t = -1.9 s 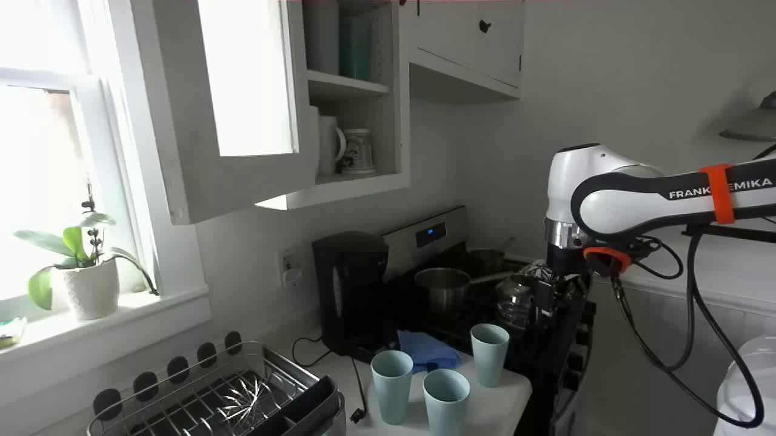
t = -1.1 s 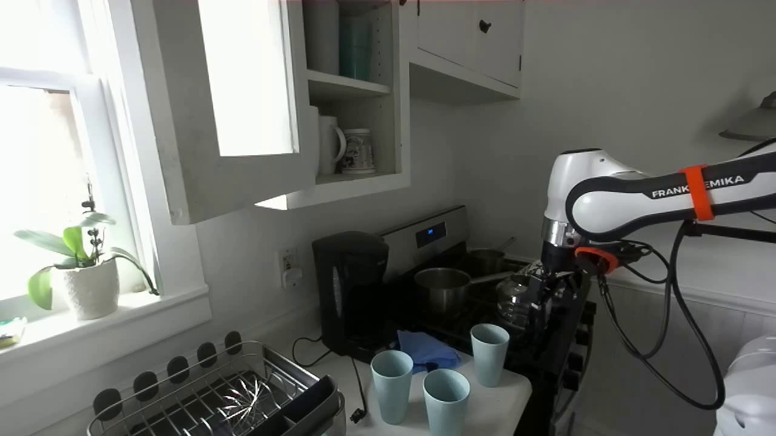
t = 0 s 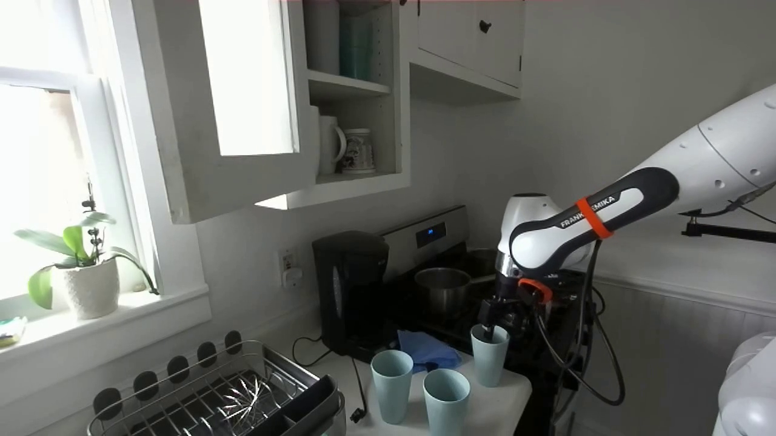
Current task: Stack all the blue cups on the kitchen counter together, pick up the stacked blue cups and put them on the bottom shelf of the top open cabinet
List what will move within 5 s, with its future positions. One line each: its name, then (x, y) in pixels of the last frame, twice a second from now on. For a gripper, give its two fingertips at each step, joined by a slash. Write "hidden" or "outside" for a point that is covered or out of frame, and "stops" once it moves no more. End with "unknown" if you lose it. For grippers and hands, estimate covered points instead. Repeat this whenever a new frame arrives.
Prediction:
light blue cup: (490, 352) (490, 353) (491, 355) (486, 338) (468, 319) (448, 332) (446, 352) (446, 371) (446, 389) stops
gripper: (515, 331)/(488, 339) (508, 346)/(493, 351) (503, 347)/(502, 347) (500, 329)/(498, 329) (475, 306)/(475, 307) (453, 319)/(453, 320) (450, 337)/(450, 338) (452, 351)/(451, 356) (453, 355)/(449, 371) (448, 370)/(445, 386) (447, 378)/(446, 382)

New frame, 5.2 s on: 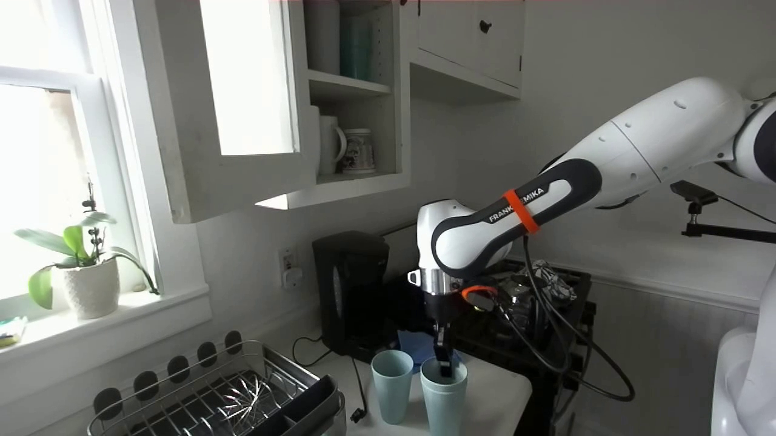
light blue cup: (444, 392) (459, 359) (459, 314) (436, 305) (418, 316) (415, 317) (405, 322) (399, 335) (401, 350) (404, 360) (396, 377)
light blue cup: (444, 400) (458, 366) (457, 320) (433, 311) (416, 322) (413, 323) (403, 328) (398, 341) (400, 356) (403, 366) (396, 383)
gripper: (447, 374)/(447, 376) (464, 340)/(464, 342) (468, 293)/(468, 293) (442, 288)/(441, 289) (426, 300)/(426, 301) (426, 301)/(425, 302) (412, 303)/(411, 304) (402, 319)/(401, 320) (408, 335)/(407, 336) (411, 336)/(410, 337) (410, 335)/(407, 344)

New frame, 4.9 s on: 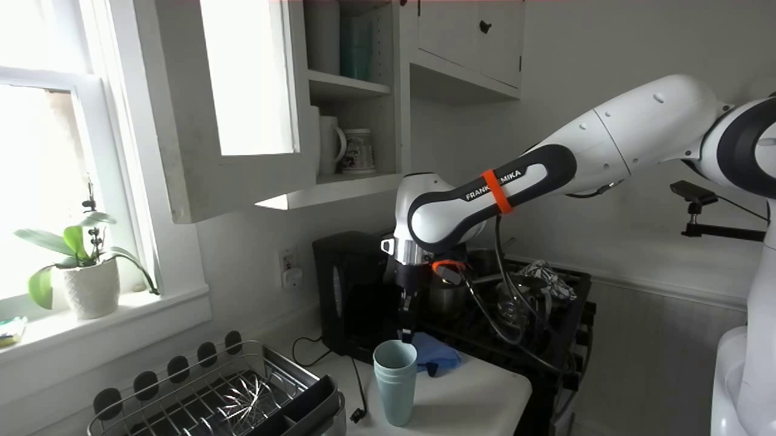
light blue cup: (395, 377) (396, 377) (396, 377) (397, 373) (398, 368) (408, 343) (422, 285) (425, 252) (423, 219) (425, 152) (403, 126)
light blue cup: (395, 383) (396, 383) (396, 383) (397, 379) (398, 374) (408, 349) (422, 291) (425, 257) (422, 224) (424, 157) (400, 131)
light blue cup: (396, 389) (396, 389) (396, 389) (397, 386) (398, 380) (408, 355) (422, 297) (424, 263) (421, 230) (422, 163) (398, 136)
gripper: (409, 336)/(407, 342) (406, 330)/(398, 346) (408, 344)/(396, 363) (407, 362)/(400, 372) (406, 361)/(404, 362) (414, 335)/(413, 337) (427, 276)/(427, 278) (430, 251)/(429, 252) (429, 213)/(428, 213) (435, 152)/(433, 152) (416, 130)/(414, 129)

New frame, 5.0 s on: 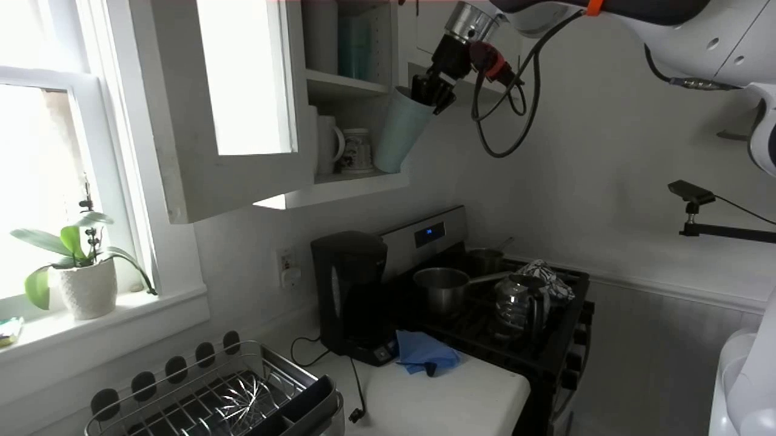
light blue cup: (403, 126) (388, 124) (377, 127) (371, 132) (366, 134) stops
light blue cup: (400, 131) (386, 129) (375, 132) (370, 137) (365, 138) stops
light blue cup: (398, 136) (383, 134) (373, 137) (367, 141) (364, 143) stops
gripper: (416, 130)/(414, 129) (401, 127)/(399, 127) (392, 131)/(389, 130) (389, 138)/(386, 137) (384, 140)/(381, 139) (384, 141)/(379, 139) (394, 144)/(372, 134) (399, 142)/(373, 130) (395, 133)/(383, 128) (388, 124)/(386, 123) (387, 122)/(385, 121)

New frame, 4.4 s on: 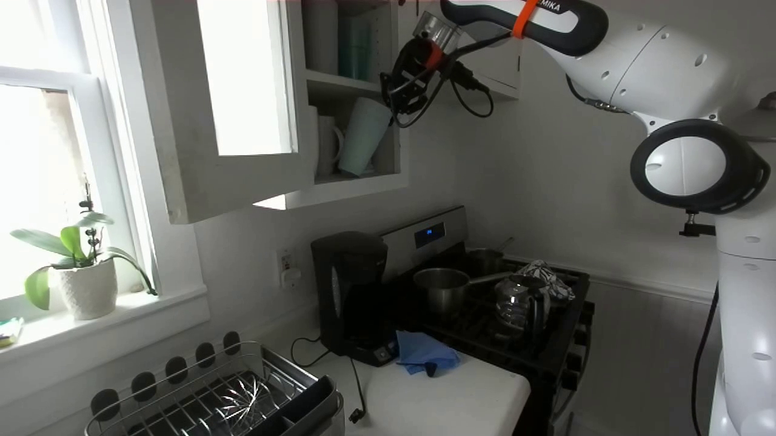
light blue cup: (364, 134) (363, 134) (363, 134) (362, 134) (357, 134) (352, 134) stops
light blue cup: (363, 138) (362, 138) (362, 138) (361, 138) (356, 138) (352, 138) stops
gripper: (389, 125)/(386, 124) (387, 122)/(385, 121) (390, 122)/(376, 116) (391, 126)/(361, 116) (383, 120)/(350, 111) (377, 123)/(352, 119) (377, 123)/(355, 120) (370, 119)/(365, 118) (370, 116)/(367, 116) (380, 113)/(360, 110) (385, 103)/(351, 98)

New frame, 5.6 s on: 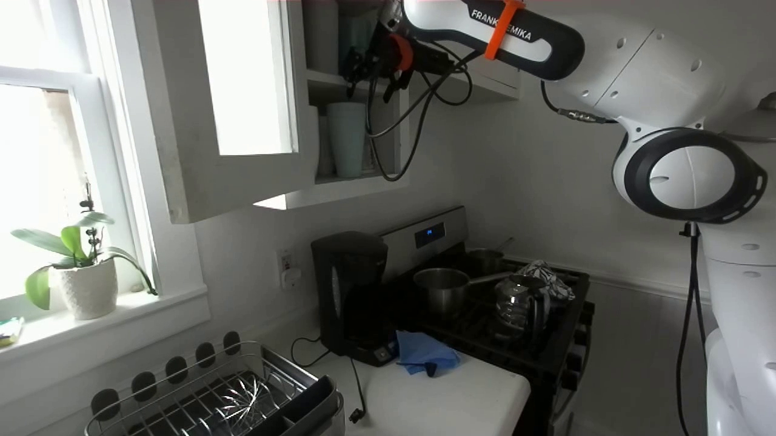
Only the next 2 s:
gripper: (385, 100)/(351, 95) (385, 96)/(351, 88) (395, 98)/(360, 91) (422, 86)/(388, 80) (450, 94)/(417, 89)

